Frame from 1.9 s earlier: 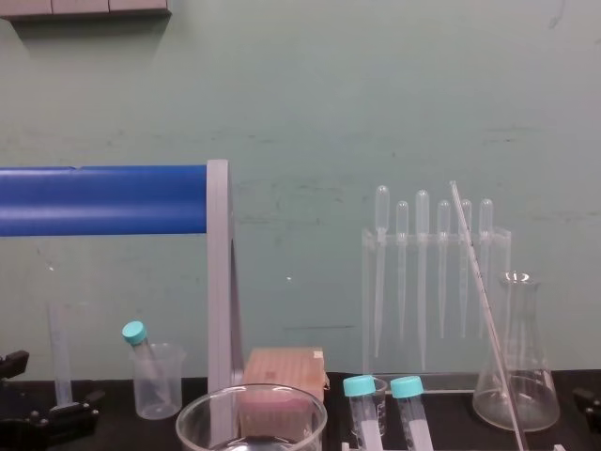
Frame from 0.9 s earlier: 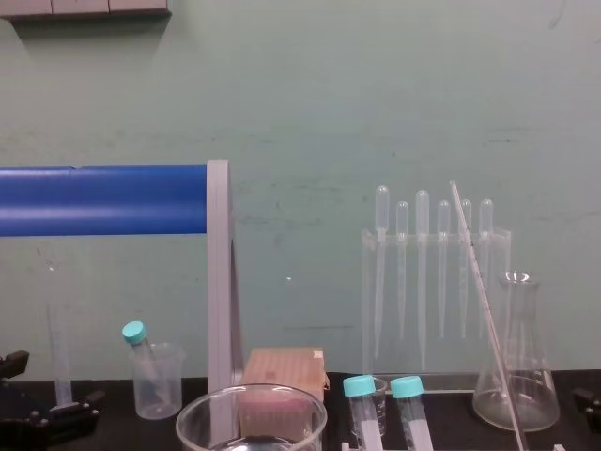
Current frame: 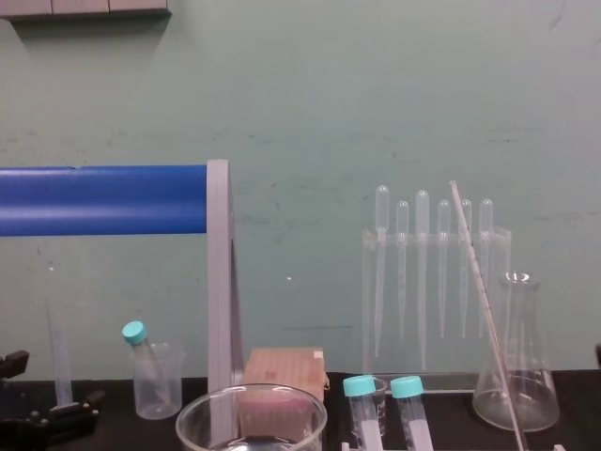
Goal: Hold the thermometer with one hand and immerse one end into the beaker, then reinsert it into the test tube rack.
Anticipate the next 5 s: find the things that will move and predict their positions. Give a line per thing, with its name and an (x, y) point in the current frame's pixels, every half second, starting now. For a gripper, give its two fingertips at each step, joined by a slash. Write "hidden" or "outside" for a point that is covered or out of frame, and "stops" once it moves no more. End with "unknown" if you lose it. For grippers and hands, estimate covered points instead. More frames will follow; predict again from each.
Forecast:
right black gripper: (599, 355)/(599, 331) (592, 243)/(599, 234) (515, 209)/(591, 204) (458, 215)/(532, 216) (432, 228)/(504, 233) (425, 237)/(495, 246) (422, 241)/(491, 250) (423, 246)/(492, 254) (423, 247)/(492, 256) (427, 247)/(489, 255) (440, 248)/(479, 254)

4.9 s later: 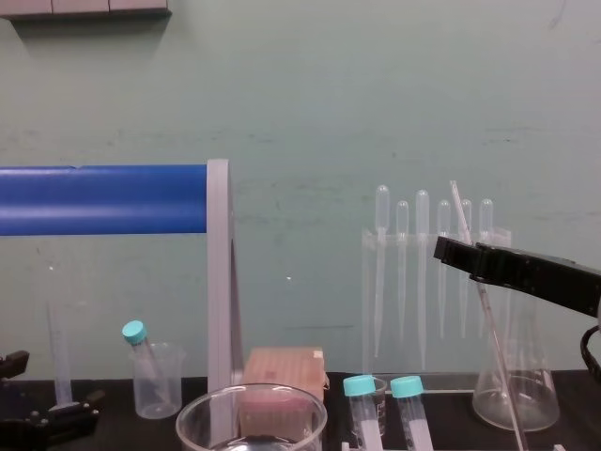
glass thermometer: (498, 356) (500, 356) (501, 353) (500, 329) (511, 251) (507, 154) (449, 117) (381, 115) (329, 132) (278, 173) (228, 210)
right black gripper: (438, 248)/(481, 255) (448, 250)/(471, 254) (457, 247)/(464, 249) (460, 217)/(468, 220) (481, 129)/(489, 133) (487, 31)/(494, 36) (427, 2)/(435, 3) (356, 0)/(363, 0) (299, 0)/(306, 0) (235, 18)/(243, 21) (177, 49)/(186, 54)

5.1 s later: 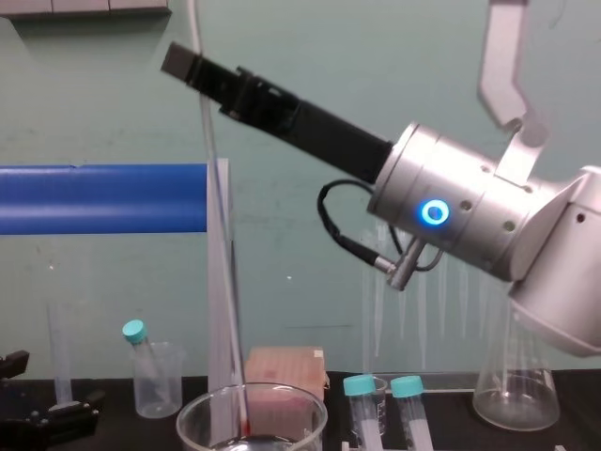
glass thermometer: (219, 217) (208, 238) (217, 272) (220, 268) (224, 264) stops
right black gripper: (166, 57)/(176, 62) (158, 125)/(166, 129) (161, 163)/(170, 165) (168, 156)/(177, 159) (175, 150)/(184, 153) stops

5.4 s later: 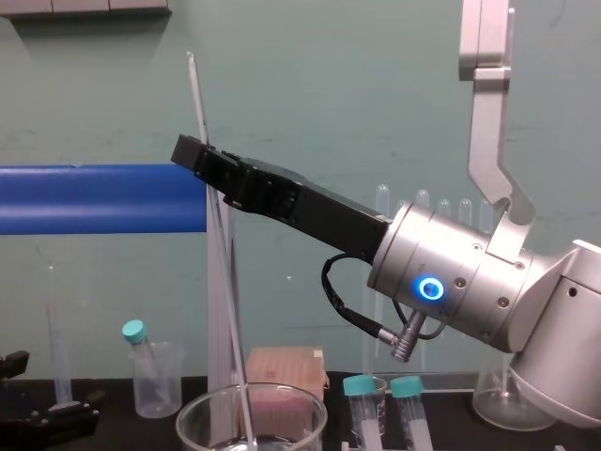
glass thermometer: (224, 262) (224, 262) (224, 262) (224, 262) (224, 262) (224, 262) (224, 262) (224, 262) (224, 262) (224, 262) (241, 182)
right black gripper: (177, 148)/(185, 152) (177, 148)/(185, 152) (177, 148)/(185, 152) (177, 148)/(185, 152) (177, 148)/(185, 152) (177, 148)/(185, 152) (177, 148)/(185, 152) (177, 148)/(185, 152) (177, 148)/(185, 152) (177, 148)/(185, 152) (199, 56)/(207, 57)

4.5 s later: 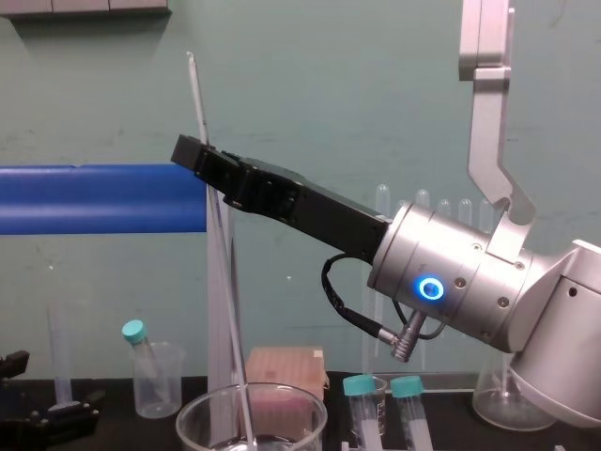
glass thermometer: (224, 262) (241, 182) (327, 113) (519, 60) (532, 150) (537, 228) (514, 259) (503, 297) (502, 323) (499, 335) (488, 342)
right black gripper: (177, 148)/(185, 152) (199, 56)/(207, 57) (294, 0)/(302, 0) (498, 0)/(505, 0) (500, 46)/(508, 49) (496, 93)/(505, 96) (471, 138)/(480, 142) (456, 182)/(464, 185) (449, 215)/(457, 217) (445, 226)/(459, 227) (436, 224)/(464, 223)

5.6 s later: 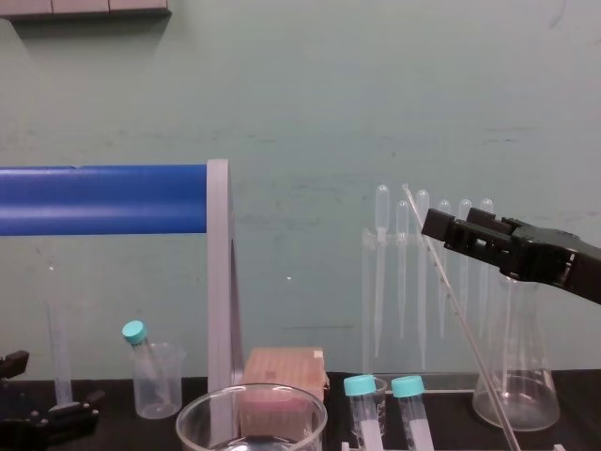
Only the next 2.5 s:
right black gripper: (425, 222)/(470, 219) (443, 222)/(492, 220) (541, 220)/(583, 220) (578, 298)/(580, 289) (584, 316)/(576, 305) (584, 315)/(577, 304)

